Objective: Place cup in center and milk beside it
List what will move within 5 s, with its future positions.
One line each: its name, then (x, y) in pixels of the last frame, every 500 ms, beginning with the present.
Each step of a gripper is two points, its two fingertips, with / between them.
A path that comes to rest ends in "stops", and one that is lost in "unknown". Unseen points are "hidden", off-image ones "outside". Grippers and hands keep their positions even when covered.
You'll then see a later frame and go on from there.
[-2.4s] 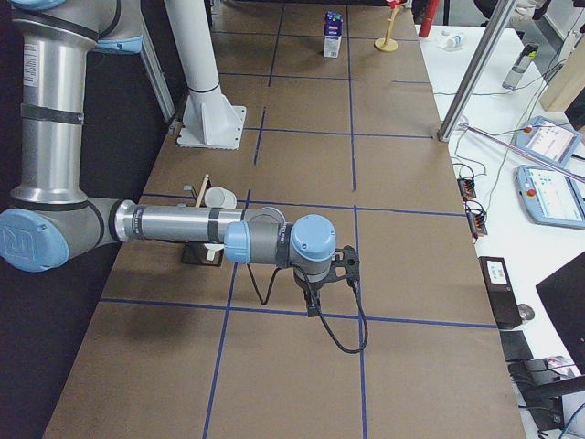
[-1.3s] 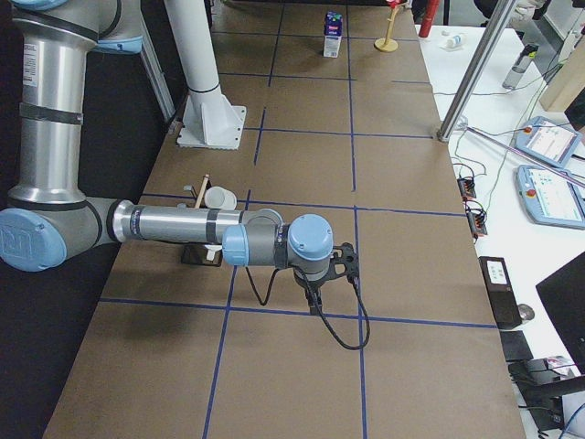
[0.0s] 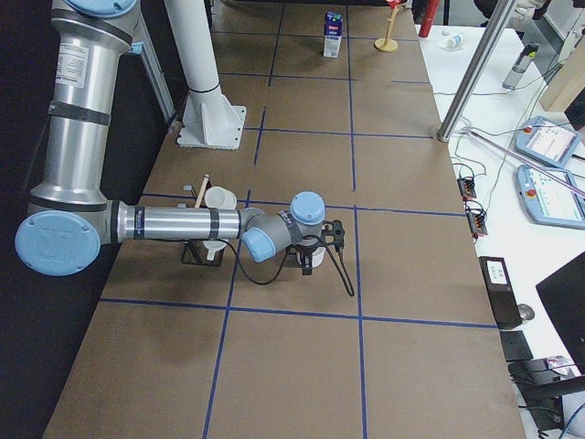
white cup: (312, 255) (315, 241) (319, 213) (324, 156) (328, 121) (329, 125) stops
robot's left gripper: outside outside outside outside outside outside outside outside outside outside (331, 10)/(330, 17)
robot's right gripper: (304, 245)/(306, 269) (309, 256)/(310, 265) (320, 210)/(320, 212) (317, 140)/(318, 141) (327, 126)/(327, 127) (329, 134)/(329, 135) (331, 134)/(331, 135) (329, 134)/(329, 135) (333, 120)/(332, 132) (344, 122)/(343, 142) (337, 136)/(337, 157)

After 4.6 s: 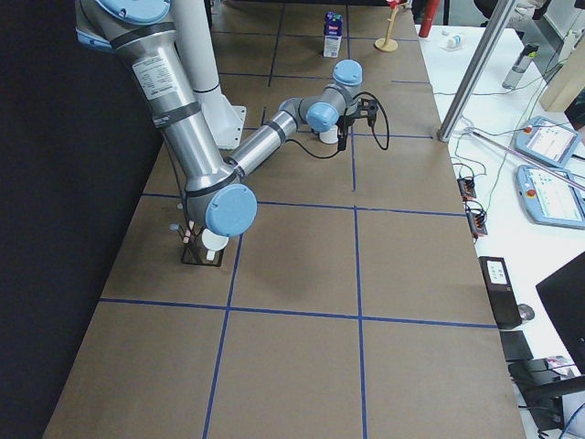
blue and white milk carton: (333, 35) (333, 35) (333, 35) (337, 36) (344, 37) hidden hidden hidden (332, 103) stops
robot's left gripper: outside/(333, 3) (331, 12)/(330, 19) (329, 19)/(328, 26) (332, 25)/(331, 28) (335, 34)/(336, 37) (321, 69)/(322, 73) (325, 84)/(326, 88) (328, 91)/(328, 96) (327, 92)/(328, 97) (327, 83)/(329, 93) (325, 49)/(327, 57)
robot's right gripper: (342, 128)/(341, 149) (336, 137)/(335, 157) (333, 136)/(332, 156) (330, 137)/(330, 157) (328, 138)/(328, 157) (328, 140)/(327, 160) stops

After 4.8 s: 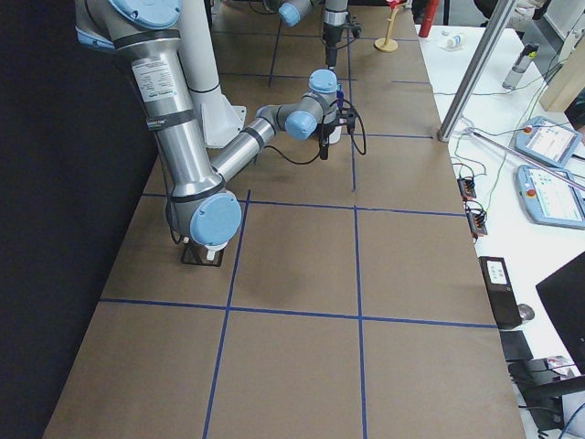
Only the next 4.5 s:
robot's left gripper: (327, 66)/(329, 76) (326, 34)/(327, 42) (333, 10)/(330, 17) outside outside outside outside stops
robot's right gripper: (325, 139)/(324, 158) (327, 149)/(326, 171) (335, 181)/(337, 206) (333, 224)/(343, 252) (325, 241)/(335, 271) (320, 243)/(329, 274) (313, 248)/(320, 279) (310, 250)/(317, 281) (311, 246)/(318, 277) (313, 238)/(320, 269)

